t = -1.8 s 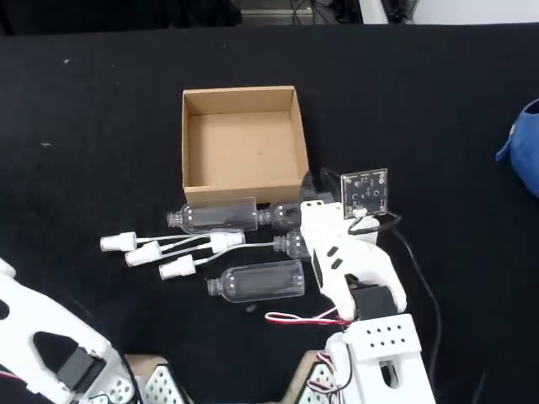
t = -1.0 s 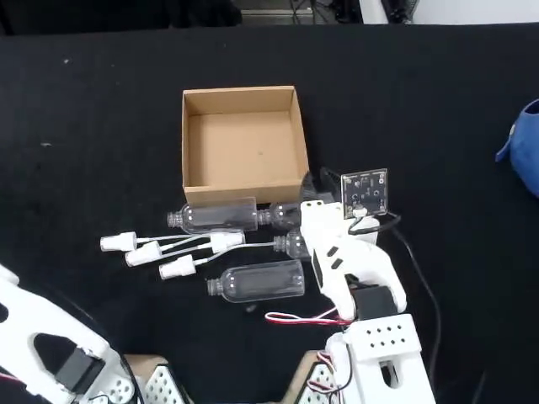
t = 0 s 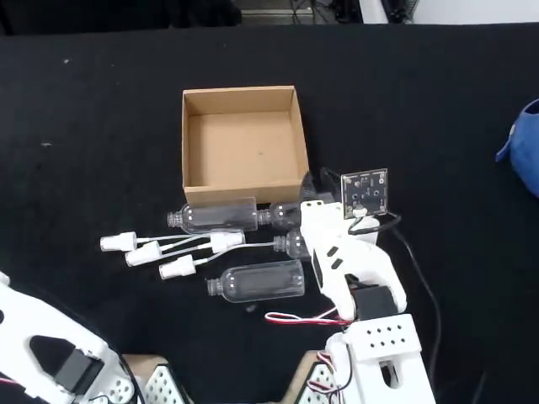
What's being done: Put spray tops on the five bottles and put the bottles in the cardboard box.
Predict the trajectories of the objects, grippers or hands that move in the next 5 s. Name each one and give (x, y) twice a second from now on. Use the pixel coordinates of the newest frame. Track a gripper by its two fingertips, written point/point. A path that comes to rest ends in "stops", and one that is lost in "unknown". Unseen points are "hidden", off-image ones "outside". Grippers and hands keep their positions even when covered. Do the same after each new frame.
left gripper: outside outside outside outside outside outside outside (0, 189)/(8, 177) (28, 225)/(50, 213) (62, 269)/(103, 258) outside

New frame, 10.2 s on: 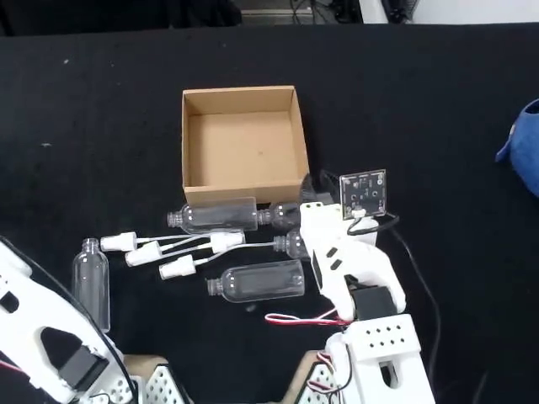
clear plastic bottle: (90, 288) (90, 288) (90, 288) (90, 288) (90, 288) (90, 288) (90, 288) hidden (90, 288) (91, 287) (70, 287)
left gripper: outside outside outside (17, 213)/(30, 209) (143, 189)/(161, 192) (267, 221)/(278, 233) (318, 255)/(339, 281) (204, 219)/(266, 240) (50, 246)/(124, 240) (55, 275)/(114, 270) (51, 279)/(99, 279)
right gripper: (308, 173)/(323, 169) (308, 173)/(323, 169) (308, 173)/(323, 169) (317, 172)/(332, 168) (381, 172)/(396, 172) (490, 245)/(502, 252) (504, 277)/(515, 286) (476, 268)/(488, 275) (422, 248)/(435, 251) (414, 247)/(427, 249) (410, 246)/(423, 248)

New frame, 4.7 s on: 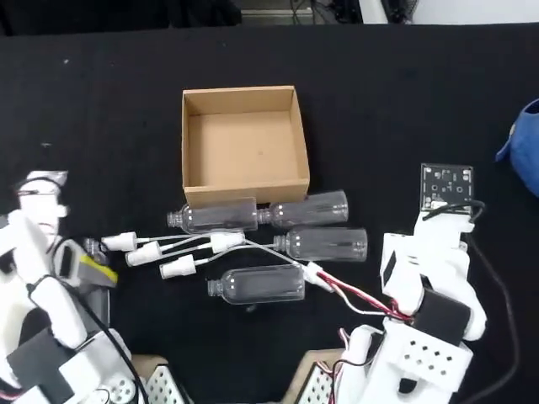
clear plastic bottle: (91, 287) (52, 286) hidden hidden (39, 288) (39, 285) (31, 275) (48, 269) hidden hidden hidden
left gripper: (66, 279)/(117, 279) (38, 279)/(83, 279) (28, 279)/(68, 277) (23, 280)/(63, 275) (22, 282)/(65, 274) (24, 280)/(68, 273) (15, 268)/(57, 260) (21, 252)/(61, 240) (10, 256)/(30, 243) outside outside
right gripper: (410, 246)/(424, 248) (409, 246)/(423, 248) (409, 246)/(423, 248) (392, 237)/(405, 237) (362, 222)/(376, 218) (362, 223)/(375, 218) (363, 216)/(376, 211) (316, 236)/(328, 223) (234, 266)/(245, 242) (178, 285)/(187, 253) (167, 287)/(175, 258)

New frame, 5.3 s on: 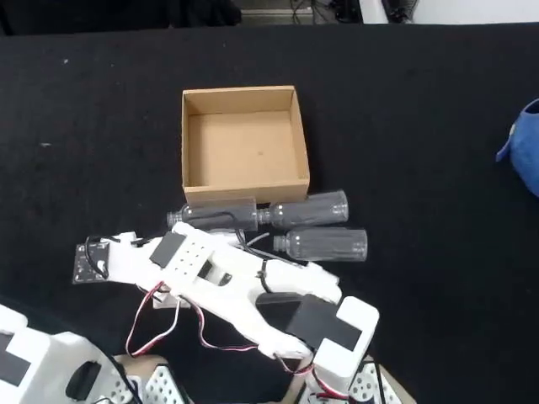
clear plastic bottle: hidden hidden hidden (94, 165) (130, 174) (190, 189) (197, 190) (205, 191) stops
white spray top with tube: (195, 264) (197, 268) (250, 188) (304, 108) (326, 71) (327, 64) (309, 69) (292, 74) (272, 78) (254, 94) (237, 110)
left gripper: outside outside outside (74, 160)/(137, 151) (113, 164)/(170, 164) (178, 171)/(226, 184) (186, 165)/(235, 180) (194, 160)/(244, 176) stops
right gripper: (168, 284)/(175, 259) (169, 282)/(174, 263) (230, 179)/(248, 170) (291, 76)/(321, 76) (317, 33)/(353, 37) (318, 29)/(357, 35) (299, 35)/(338, 40) (280, 41)/(318, 45) (256, 48)/(295, 49) (235, 68)/(264, 59) (218, 90)/(244, 77)

